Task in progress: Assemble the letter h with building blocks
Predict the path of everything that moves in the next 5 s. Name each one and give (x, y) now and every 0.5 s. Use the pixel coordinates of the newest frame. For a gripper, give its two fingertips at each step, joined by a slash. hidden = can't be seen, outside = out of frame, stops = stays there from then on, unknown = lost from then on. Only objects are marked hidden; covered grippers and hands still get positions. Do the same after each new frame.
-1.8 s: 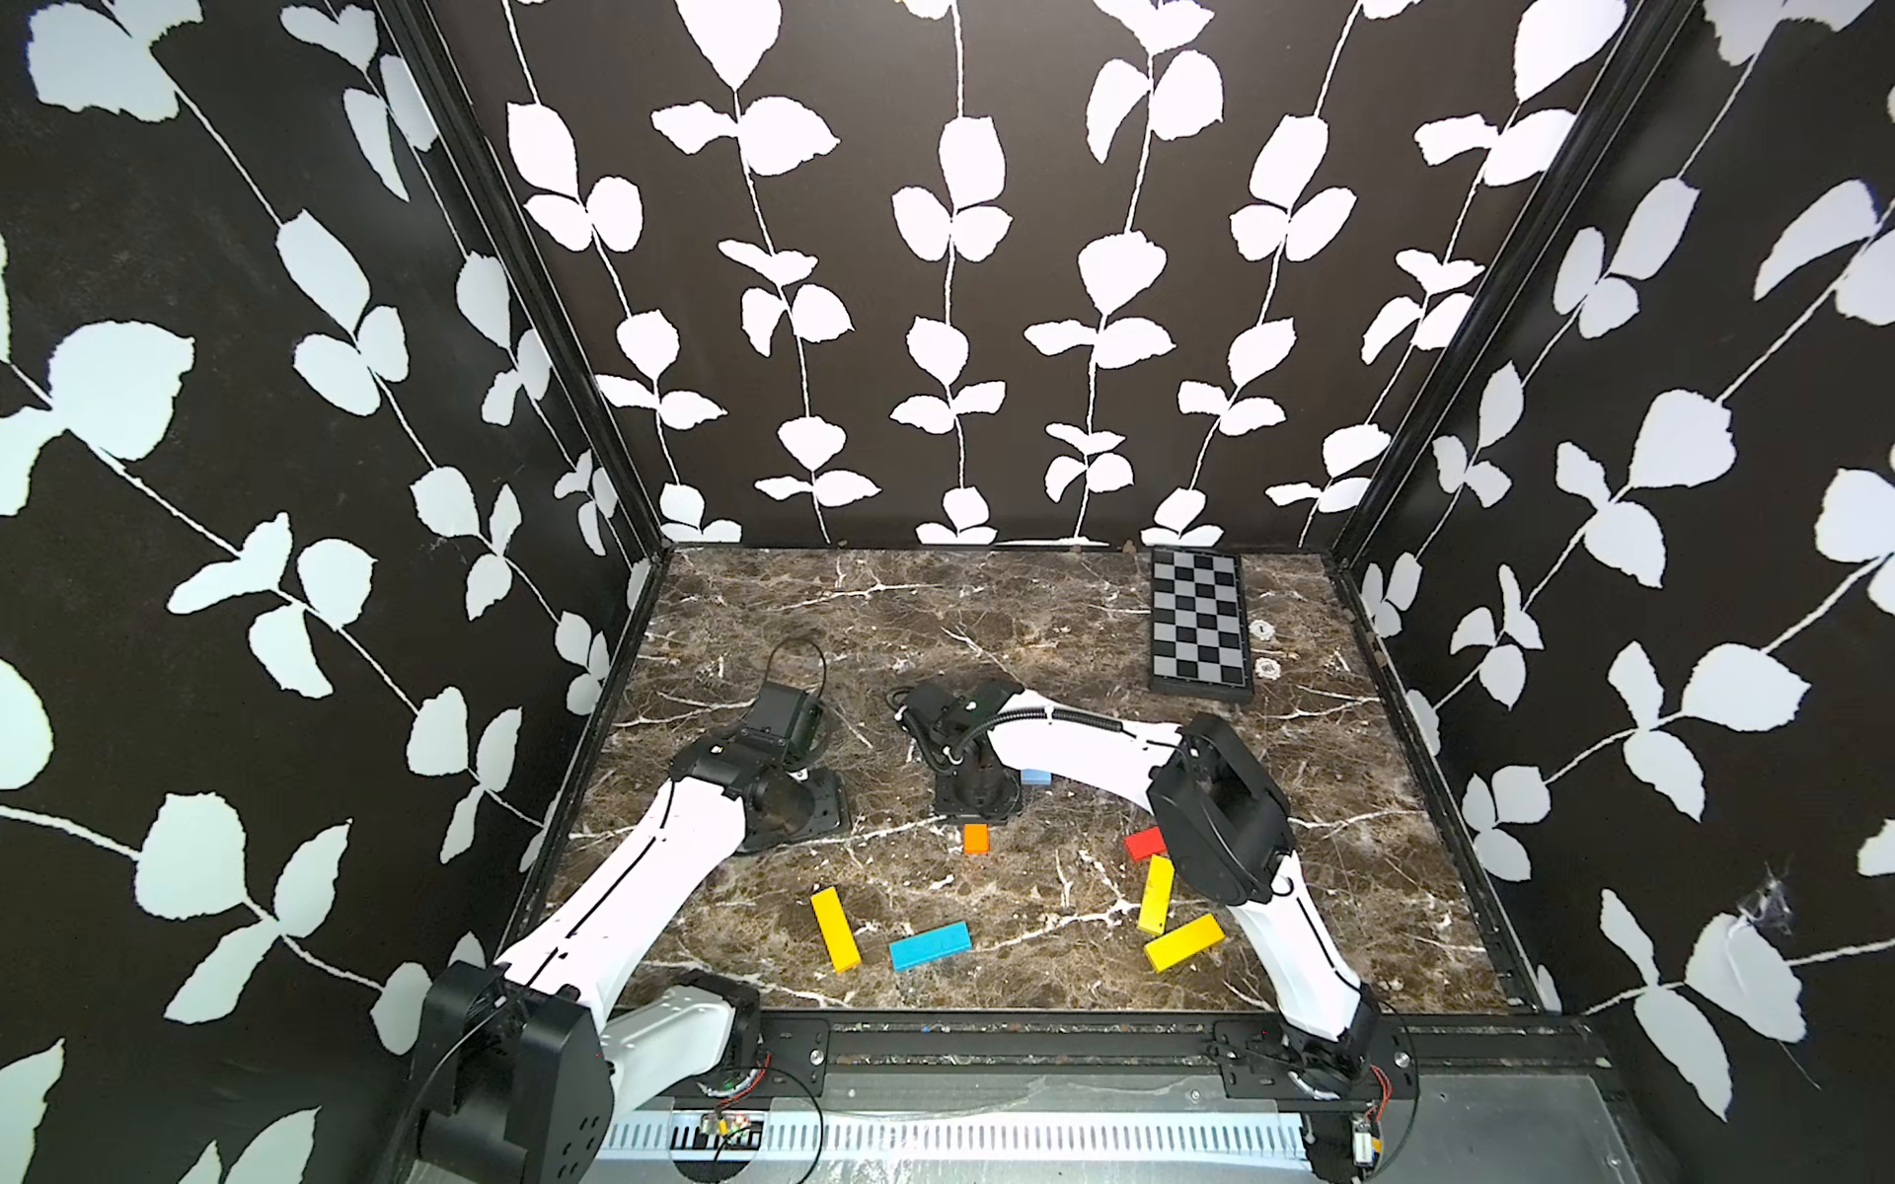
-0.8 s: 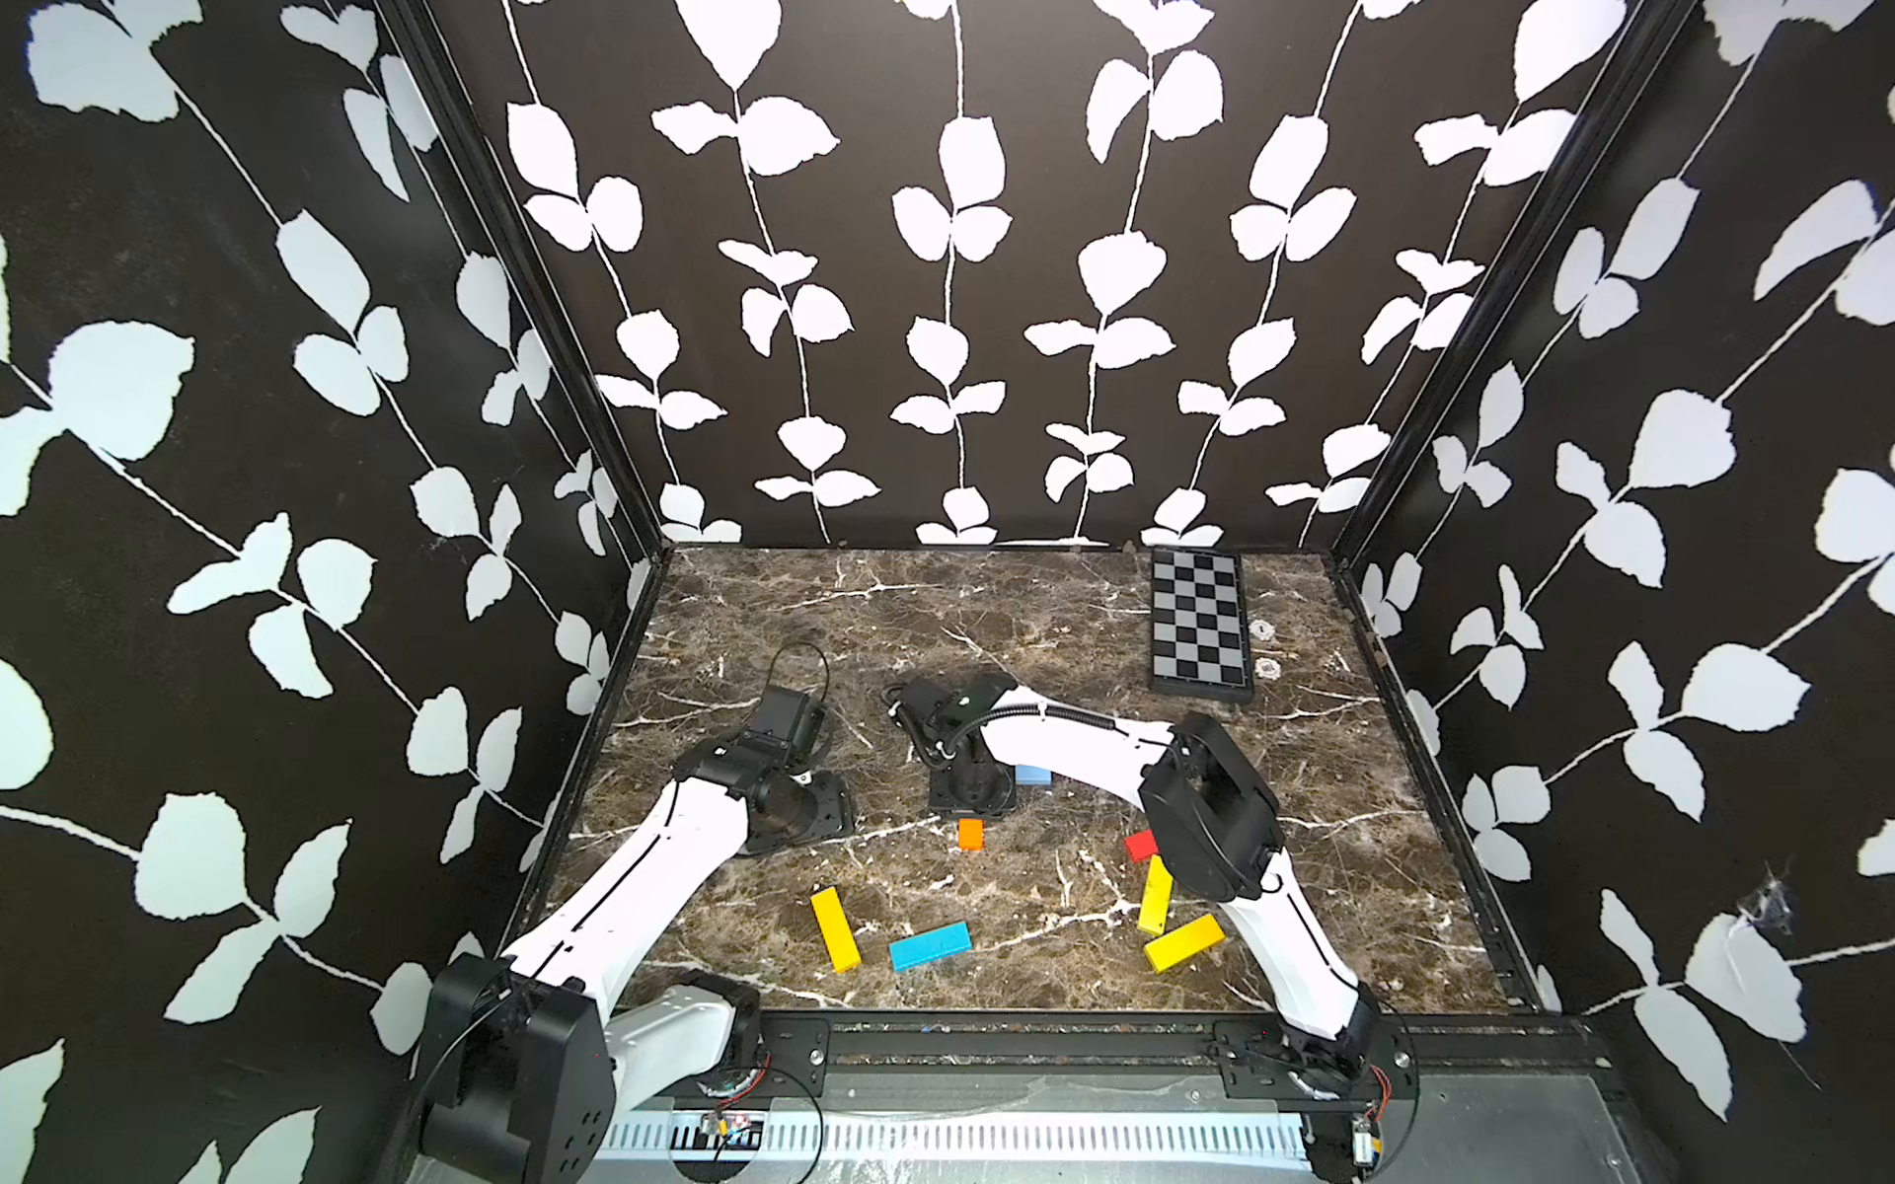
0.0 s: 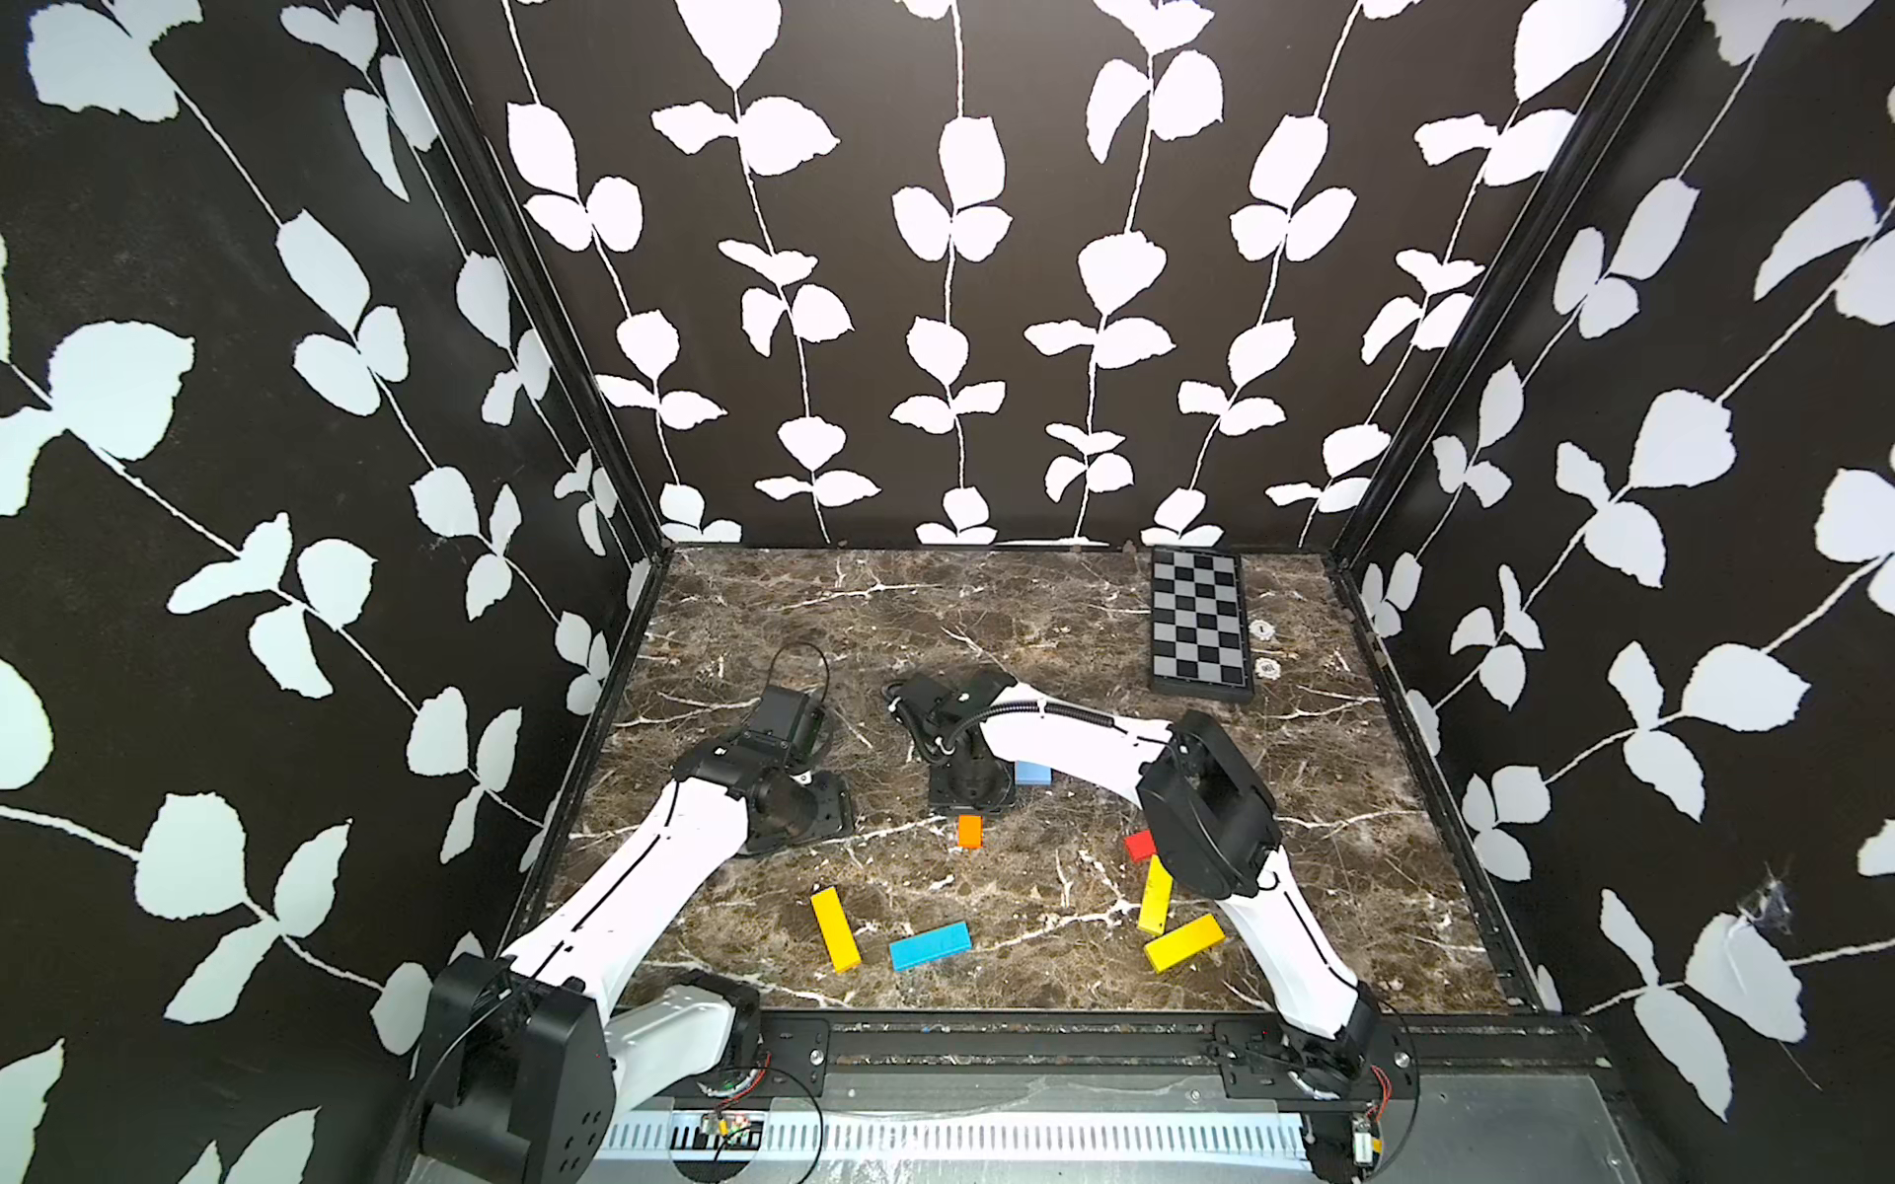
long yellow block: (835, 929) (835, 929) (835, 929) (835, 929) (844, 894) (967, 833) (1040, 848) (1051, 858) (1051, 858) (1046, 837) (1044, 823)
robot's left gripper: (793, 833)/(845, 820) (792, 836)/(845, 821) (787, 907)/(842, 892) (817, 926)/(861, 912) (829, 916)/(848, 911) (950, 792)/(969, 792) (1040, 837)/(1059, 841) (994, 759)/(1040, 767) (863, 729)/(910, 730) (856, 743)/(899, 741) (856, 747)/(898, 744)
robot's right gripper: (958, 814)/(979, 815) (942, 812)/(994, 812) (934, 768)/(998, 765) (973, 793)/(1033, 790) (1017, 768)/(1073, 773) (1140, 747)/(1195, 767) (1183, 812)/(1241, 834) (1105, 828)/(1169, 843) (1027, 854)/(1070, 859) (1026, 825)/(1045, 825) (1025, 833)/(1059, 832)

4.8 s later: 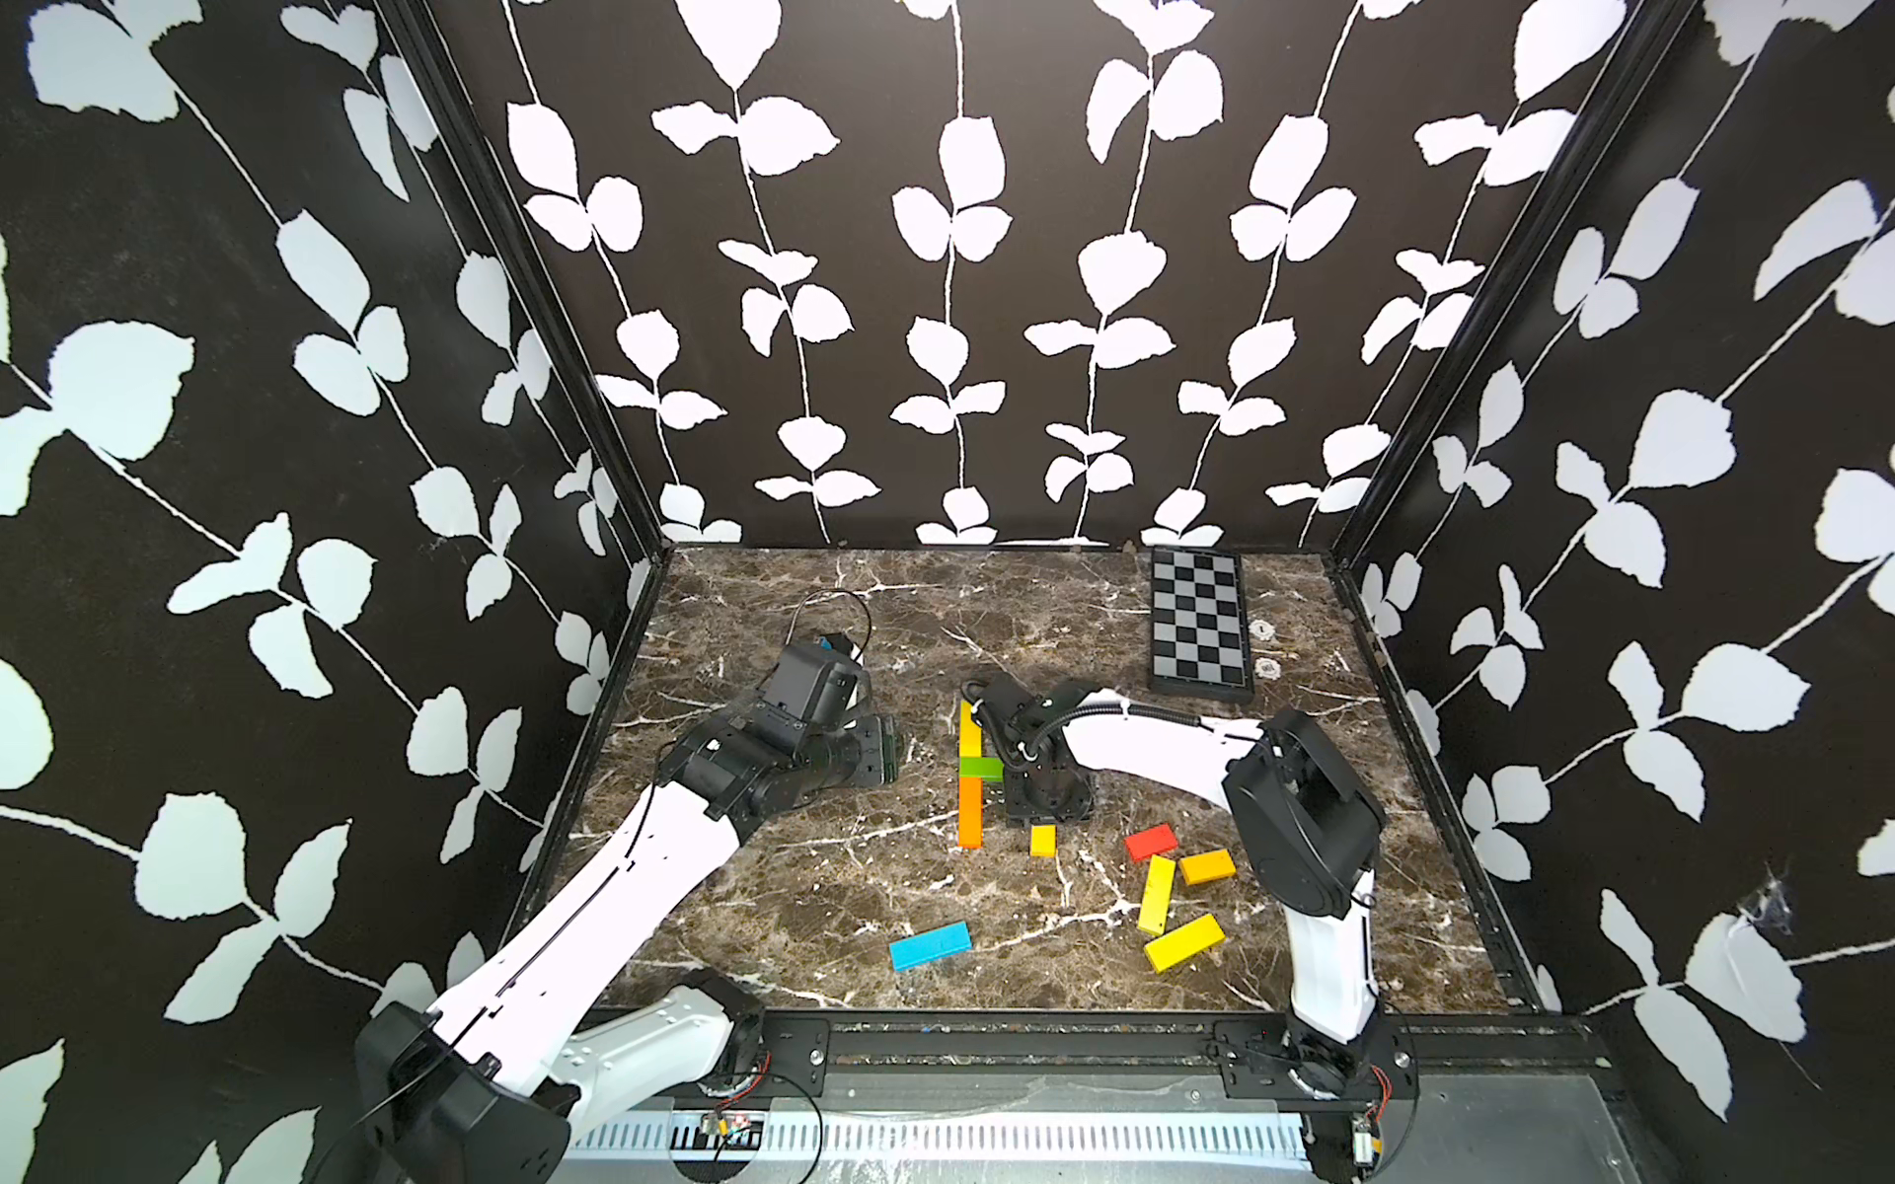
robot's right gripper: (1019, 825)/(1060, 824) (1029, 831)/(1053, 830) (1030, 831)/(1050, 830) (1020, 829)/(1056, 830) (1024, 827)/(1050, 828) (1024, 825)/(1047, 826) (1024, 822)/(1051, 823) (1027, 821)/(1051, 822) (1025, 821)/(1054, 821) (1020, 786)/(1073, 786) (1145, 889)/(1201, 896)

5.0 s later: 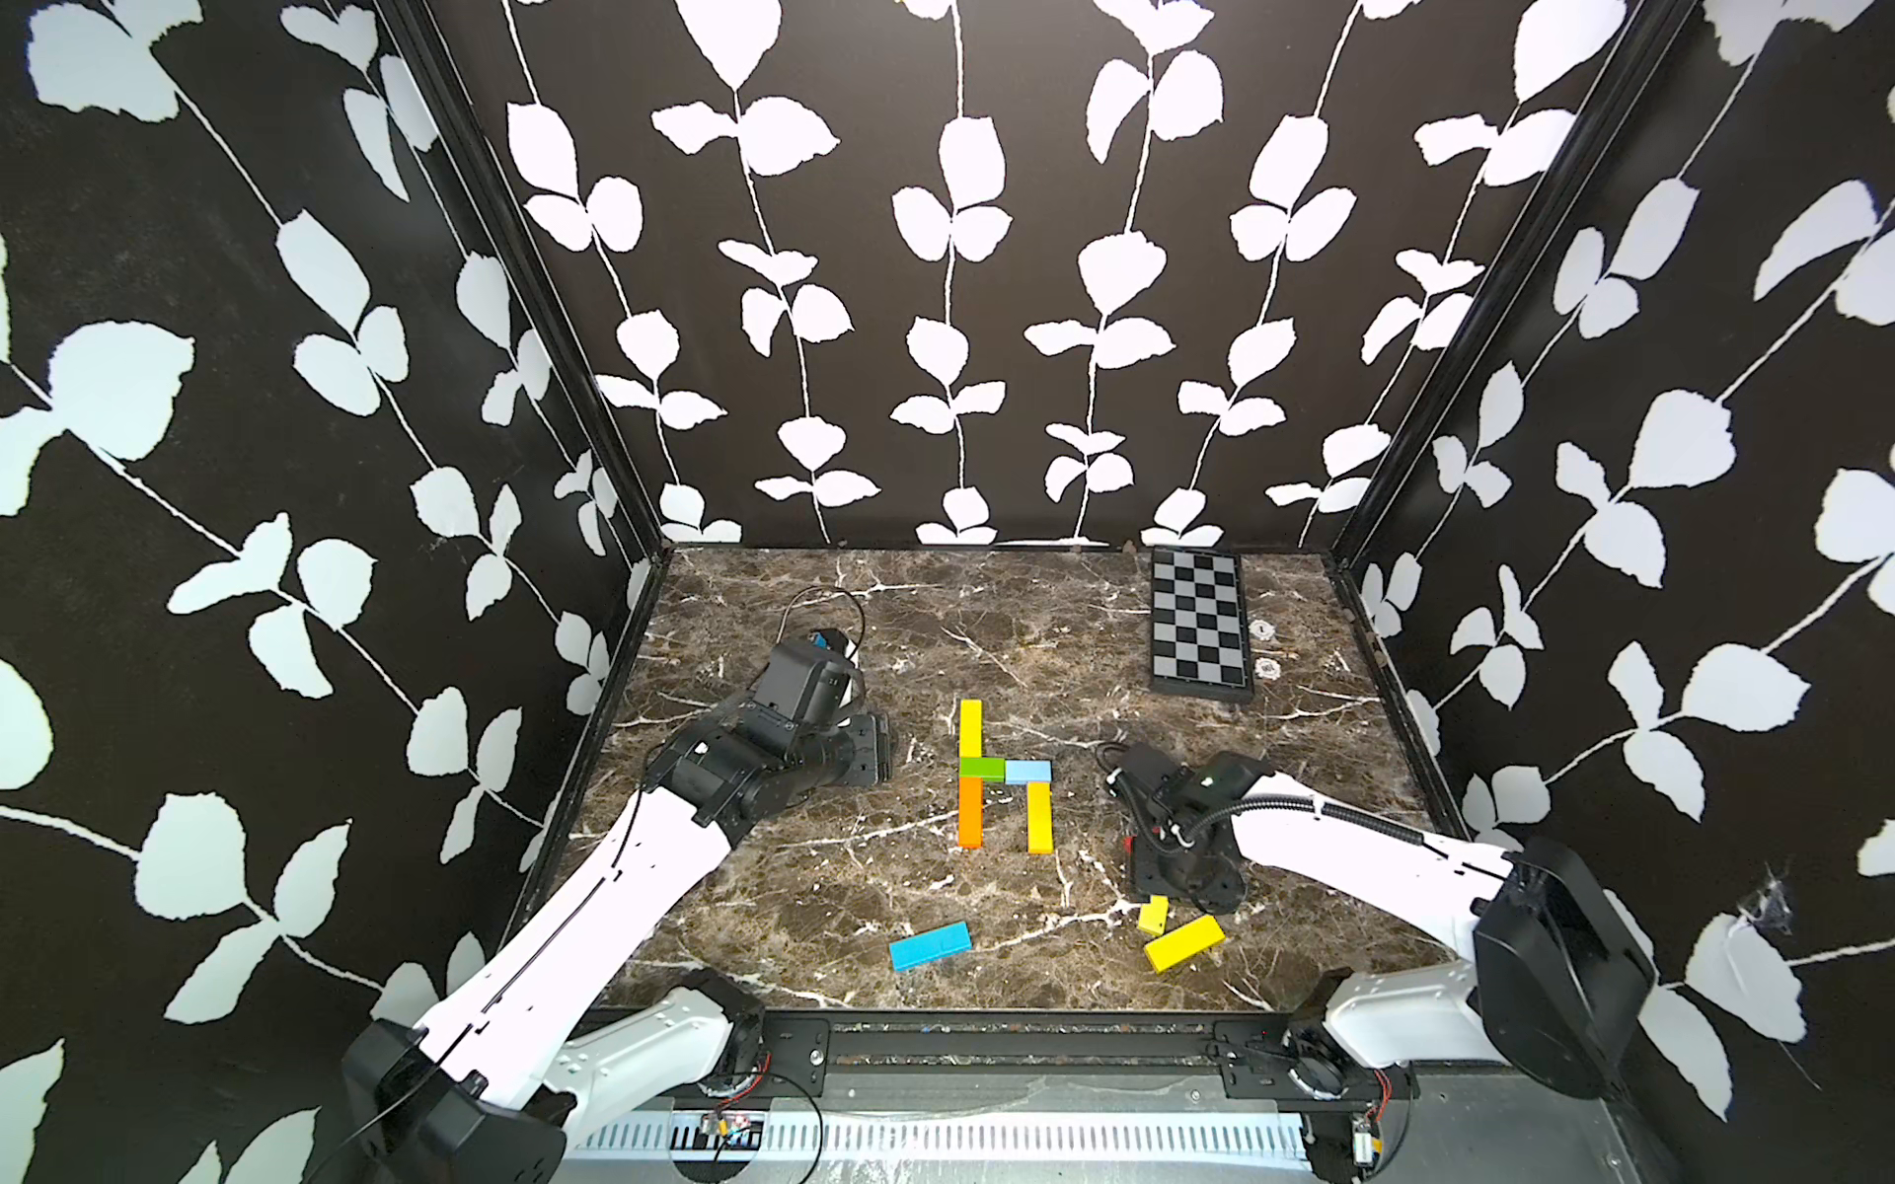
long yellow block: (1155, 894) (1155, 894) (1151, 851) (1109, 755) (1094, 739) (1091, 740) (1090, 740) (1090, 740) (1090, 740) hidden hidden
short red block: (1149, 841) hidden (1149, 838) (1149, 838) (1149, 838) (1149, 838) (1149, 838) (1145, 839) (1119, 826) (1113, 813) (1107, 800)
robot's right gripper: (1145, 893)/(1200, 900) (1130, 901)/(1169, 909) (1146, 875)/(1166, 877) (1096, 745)/(1113, 745) (1084, 748)/(1100, 748) (1067, 748)/(1110, 749) (1106, 776)/(1169, 778) (1116, 838)/(1176, 838) (1096, 827)/(1136, 827) (1073, 799)/(1123, 802) (1082, 798)/(1123, 801)

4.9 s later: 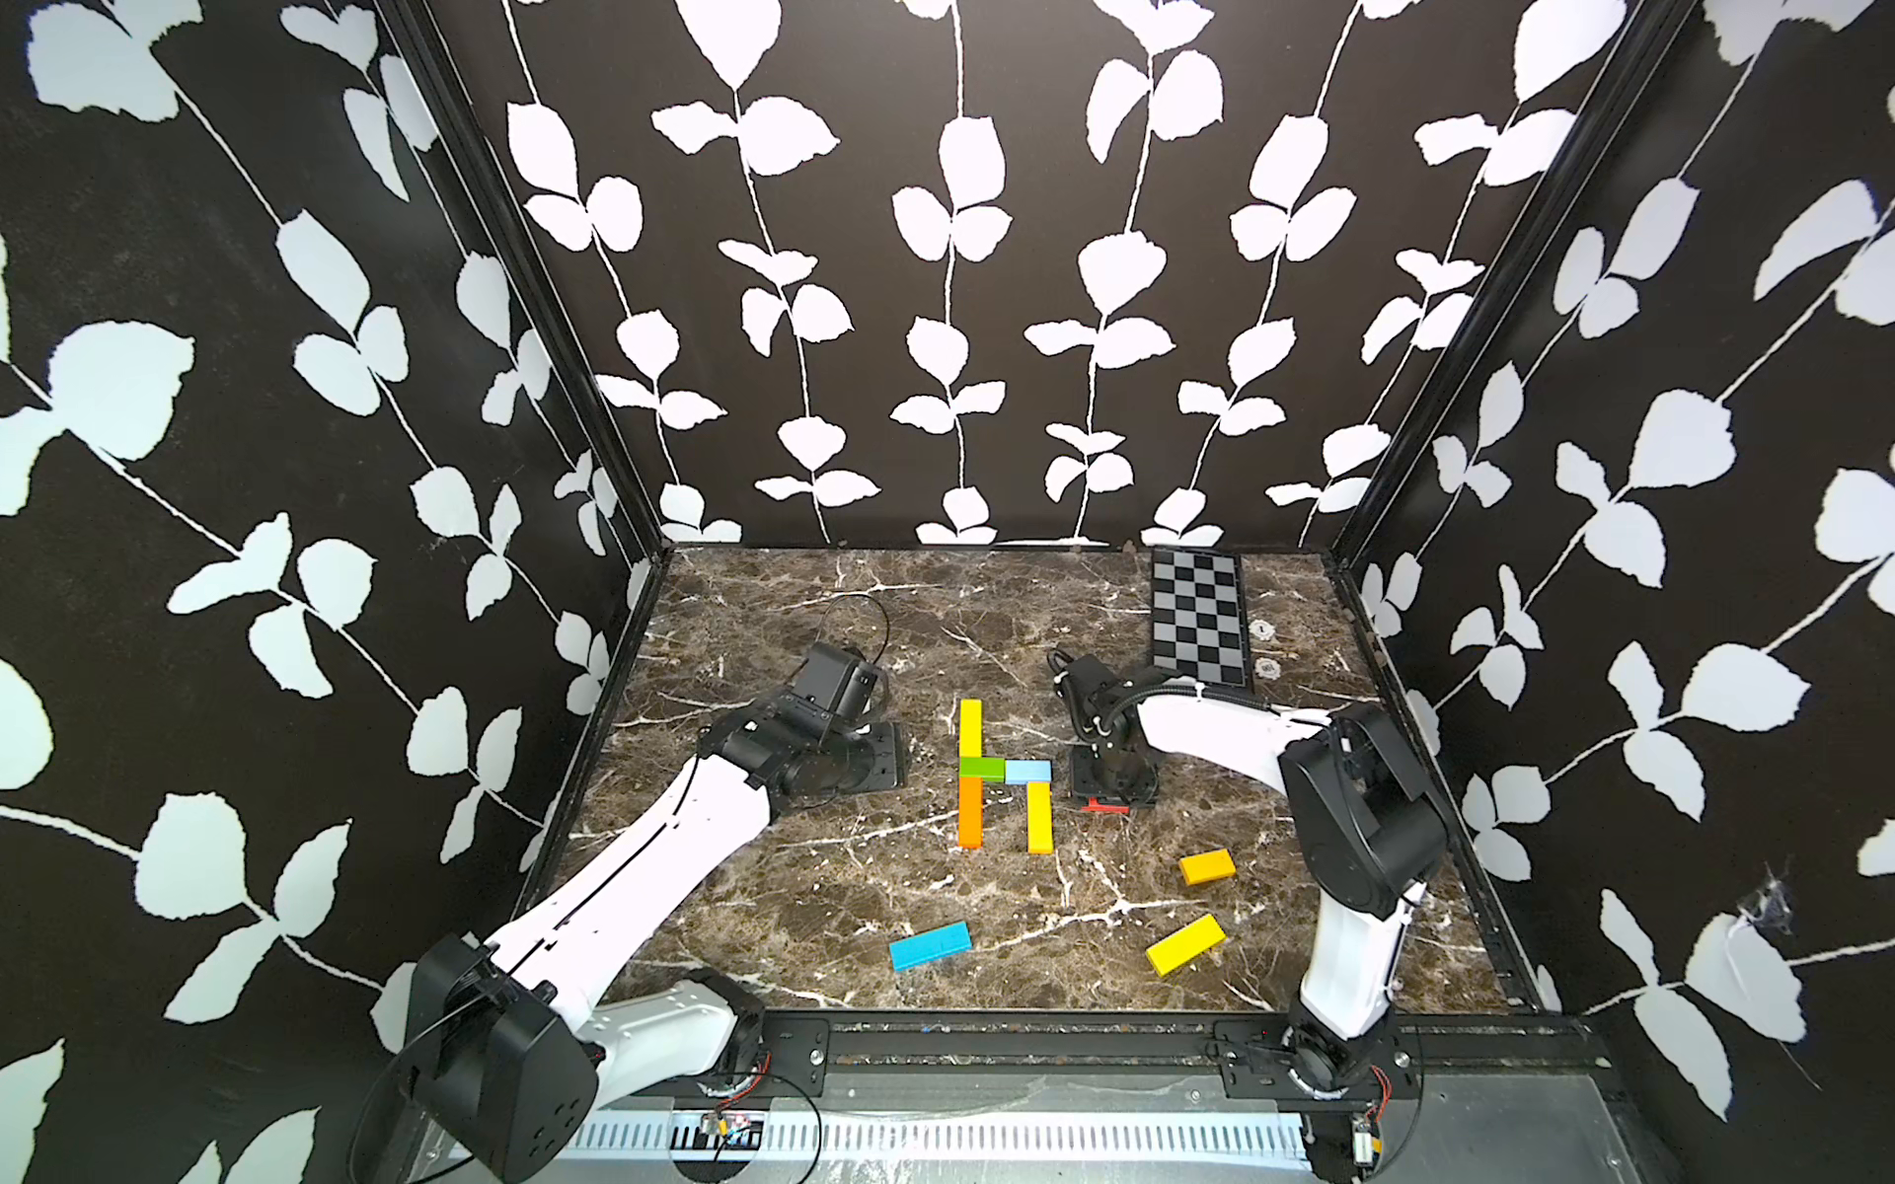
short amber block: (1205, 867) (1205, 867) (1205, 867) (1205, 867) (1205, 867) (1205, 867) (1193, 867) (1196, 832) (1170, 790) stops
robot's right gripper: (1083, 802)/(1123, 805) (1084, 788)/(1125, 791) (1082, 787)/(1126, 790) (1073, 780)/(1130, 783) (1116, 783)/(1188, 789) (1157, 850)/(1226, 864) (1153, 867)/(1214, 874) (1162, 833)/(1206, 838) (1141, 790)/(1183, 792) (1140, 769)/(1199, 778) (1153, 770)/(1194, 788)

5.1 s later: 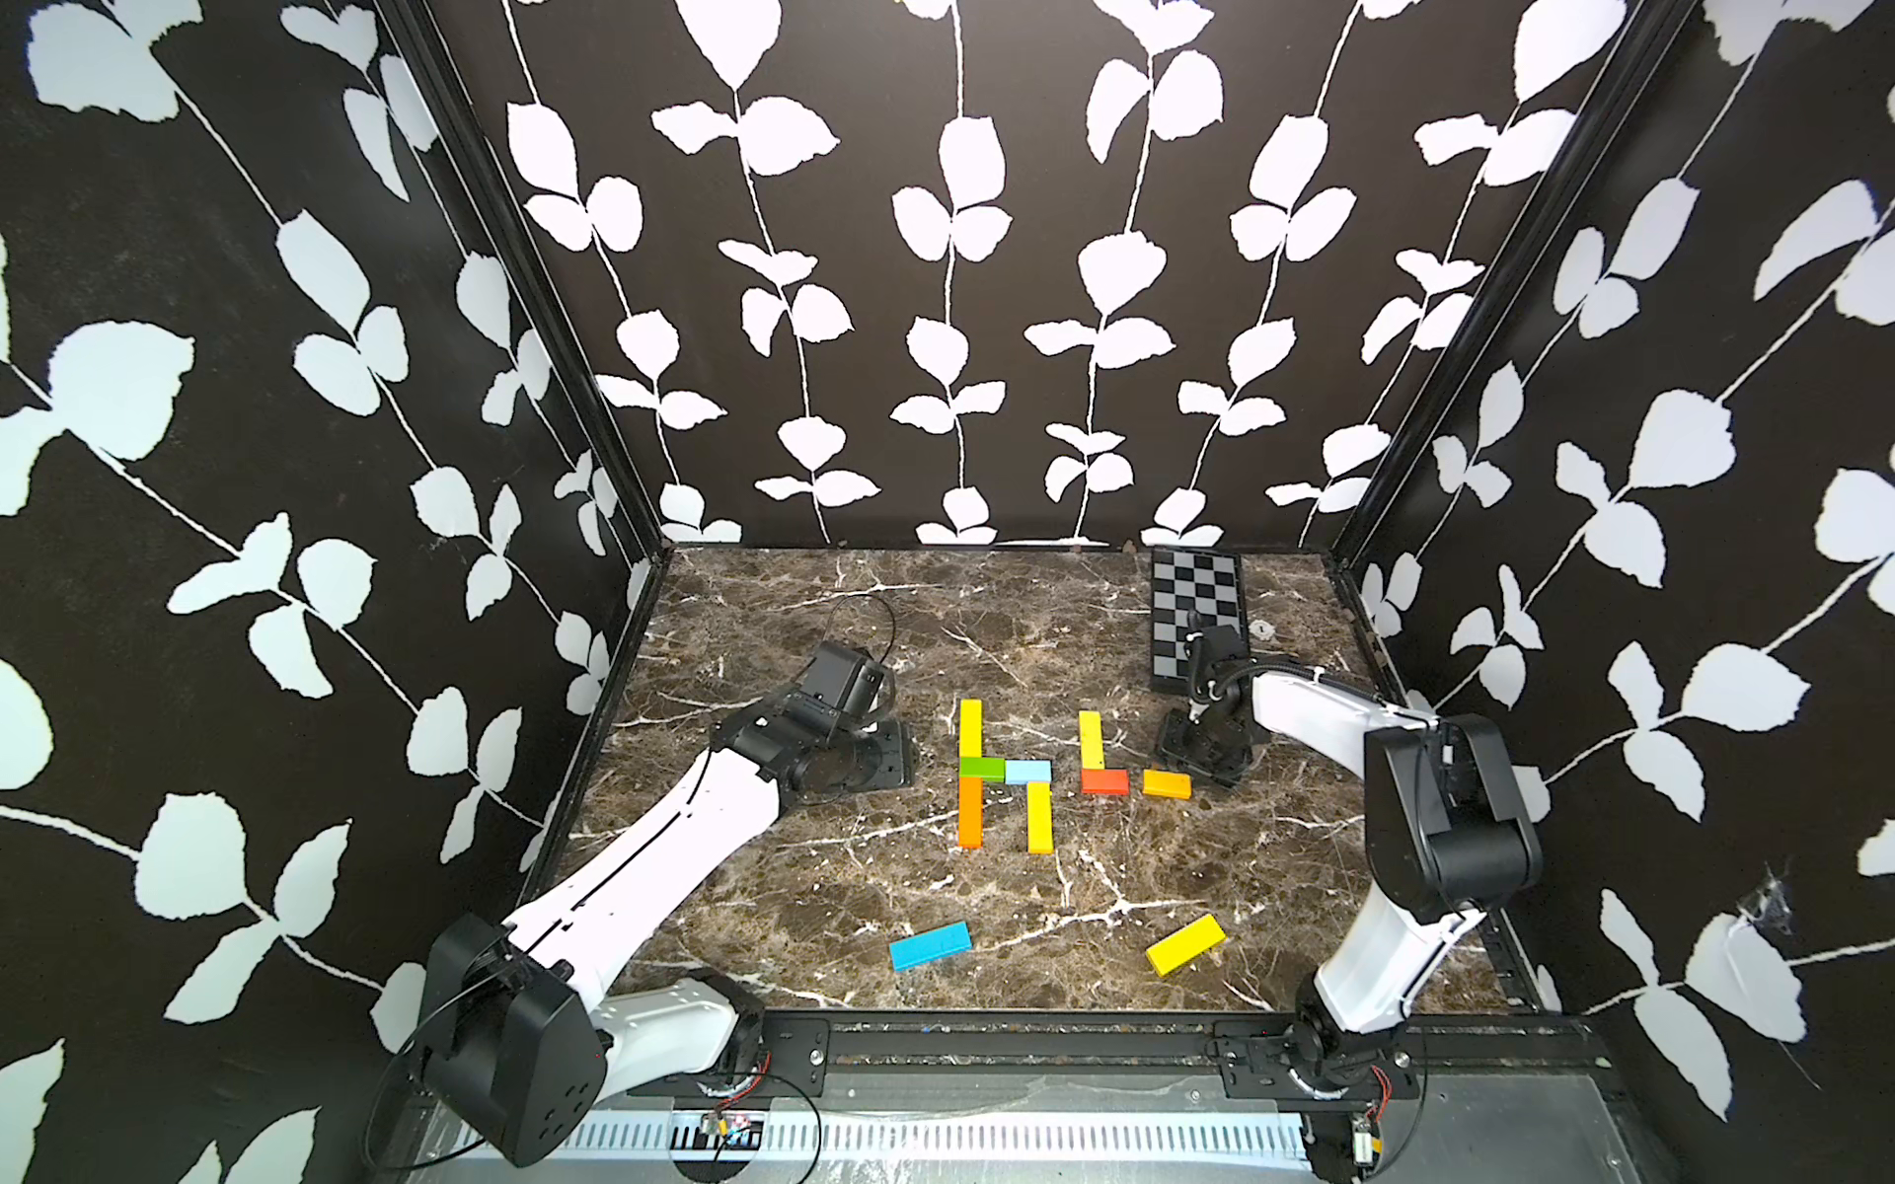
robot's left gripper: (877, 764)/(915, 760) (878, 764)/(915, 760) (878, 765)/(915, 761) (878, 766)/(916, 761) (878, 767)/(916, 762) (878, 767)/(916, 762) (878, 767)/(916, 762) (876, 778)/(915, 775) (862, 822)/(903, 819) stops
robot's right gripper: (1151, 766)/(1188, 784) (1143, 761)/(1175, 778) (1133, 756)/(1177, 780) (1132, 757)/(1174, 781) (1129, 759)/(1170, 782) (1128, 756)/(1169, 779) (1125, 755)/(1166, 778) (1144, 738)/(1199, 757) (1079, 771)/(1150, 760) stops

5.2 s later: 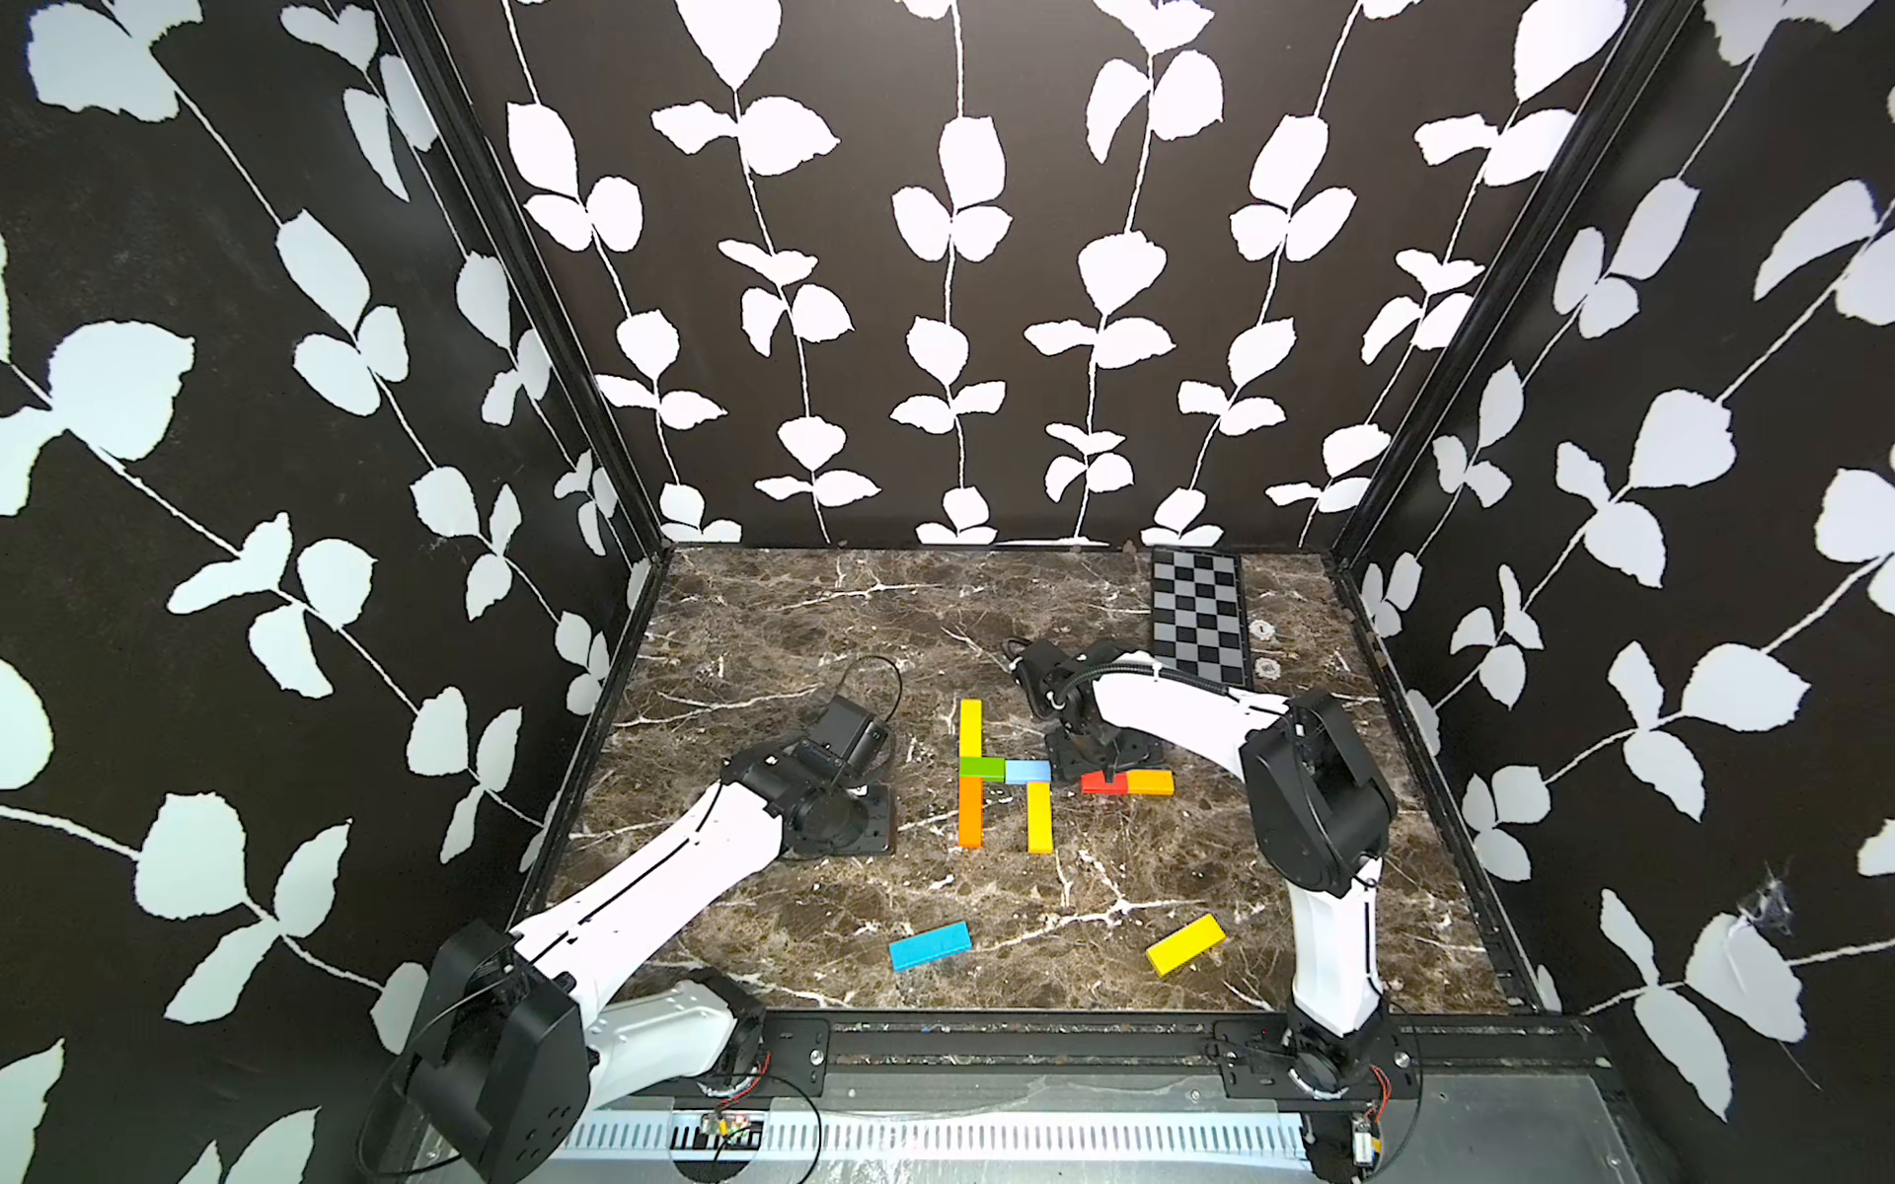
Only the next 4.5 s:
long cyan block: (930, 944) (930, 944) (930, 944) (930, 944) (930, 944) (930, 945) (942, 942) (1005, 900) (1116, 857) (1113, 864)
robot's left gripper: (851, 835)/(893, 834) (849, 837)/(891, 836) (848, 841)/(890, 841) (850, 843)/(919, 852) (907, 903)/(958, 950) (912, 927)/(946, 964) (928, 938)/(937, 948) (1013, 867)/(1027, 878) (1109, 854)/(1123, 863) (1086, 818)/(1154, 855)
robot's right gripper: (1080, 775)/(1145, 760) (1079, 775)/(1143, 761) (1081, 776)/(1145, 762) (1077, 770)/(1141, 758) (1137, 726)/(1214, 736) (1191, 764)/(1257, 783) (1202, 768)/(1252, 782) (1234, 753)/(1288, 773) (1256, 788)/(1313, 809) (1239, 805)/(1325, 840)

